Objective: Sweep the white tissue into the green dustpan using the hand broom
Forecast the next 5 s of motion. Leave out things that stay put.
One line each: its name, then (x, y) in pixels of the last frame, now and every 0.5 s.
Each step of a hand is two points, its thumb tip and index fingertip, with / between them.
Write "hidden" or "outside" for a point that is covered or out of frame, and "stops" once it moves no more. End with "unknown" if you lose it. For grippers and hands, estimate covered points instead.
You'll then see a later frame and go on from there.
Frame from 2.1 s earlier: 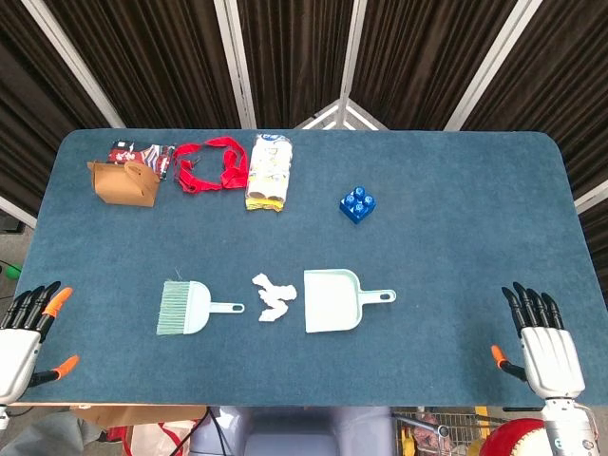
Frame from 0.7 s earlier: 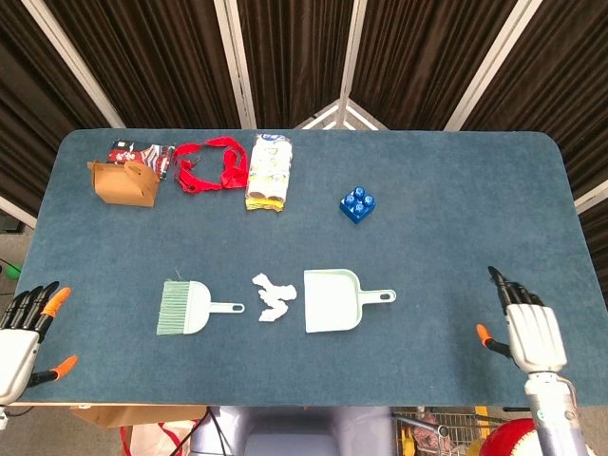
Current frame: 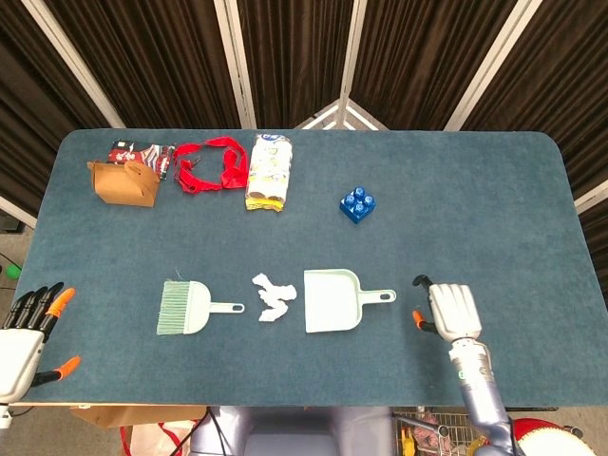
green dustpan: (339, 300) (339, 300) (339, 300) (339, 300) (338, 300) (337, 298) (339, 294) (339, 290) (341, 289) stops
left robot hand: (79, 358)/(73, 290) (80, 358)/(76, 290) (81, 358)/(77, 290) (81, 358)/(77, 290) (82, 357)/(78, 288) (87, 347)/(84, 281) (108, 313)/(111, 261) (155, 302)/(160, 267) (187, 306)/(192, 284) (210, 313)/(215, 294) (217, 315)/(219, 298)
right robot hand: (415, 313)/(415, 283) (394, 311)/(394, 285) (384, 306)/(383, 284) (381, 308)/(380, 290) (381, 309)/(380, 293) (379, 304)/(378, 288) (383, 300)/(380, 283) (383, 297)/(380, 280) (384, 294)/(381, 278) stops

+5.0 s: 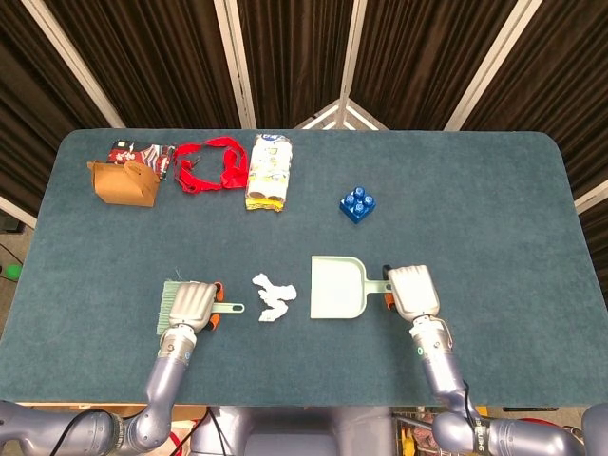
green hand broom: (194, 308) (207, 300) (230, 290) (246, 293) (271, 293) (298, 288) (299, 270) (263, 267) (258, 279) (294, 290) (320, 288)
crumpled white tissue: (274, 297) (274, 297) (274, 297) (274, 298) (278, 299) (290, 300) (297, 298) (299, 300) (300, 300) (313, 301) (333, 296)
left robot hand: (217, 315)/(219, 298) (227, 307)/(229, 292) (245, 298)/(247, 283) (260, 301)/(262, 287) (284, 301)/(286, 286) (312, 295)/(314, 279) (310, 276)/(313, 258) (274, 274)/(277, 257) (270, 286)/(272, 271) (303, 300)/(308, 285) (331, 298)/(335, 282)
right robot hand: (389, 294)/(386, 278) (386, 294)/(383, 277) (383, 294)/(378, 275) (380, 296)/(374, 277) (384, 290)/(378, 270) (386, 287)/(380, 267) (387, 288)/(382, 268) (385, 292)/(380, 272) (386, 293)/(381, 273) (389, 291)/(384, 271) (393, 289)/(389, 269)

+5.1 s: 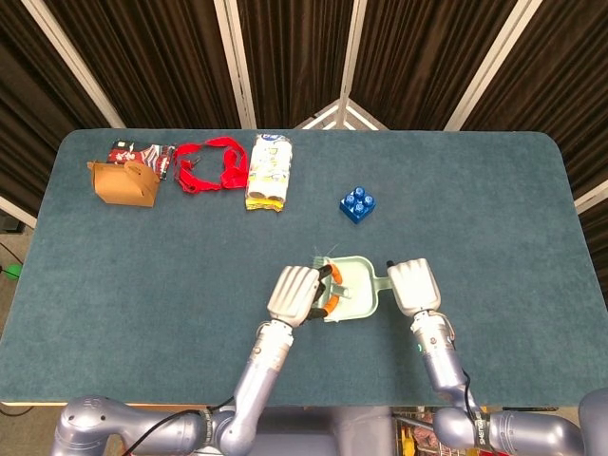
green hand broom: (326, 288) (341, 276) (309, 268) (309, 274) (330, 279) (340, 275) (323, 263) (282, 245) (223, 243) (198, 251) (228, 250)
crumpled white tissue: (337, 295) (343, 294) (336, 297) (337, 297) (345, 295) stops
left robot hand: (336, 297)/(340, 281) (350, 283)/(352, 268) (316, 277)/(319, 262) (316, 283)/(319, 268) (337, 287)/(340, 273) (348, 285)/(351, 270) (327, 277)/(330, 260) (283, 264)/(288, 244) (224, 259)/(232, 241) (186, 267)/(197, 238) (187, 278)/(204, 218)
right robot hand: (394, 289)/(390, 269) (395, 289)/(391, 269) (392, 293)/(388, 273) (392, 294)/(387, 274) (394, 292)/(390, 272) (397, 292)/(393, 270) (399, 293)/(392, 264) (405, 294)/(394, 253) (414, 296)/(402, 251) (417, 297)/(405, 252) (421, 295)/(409, 249)

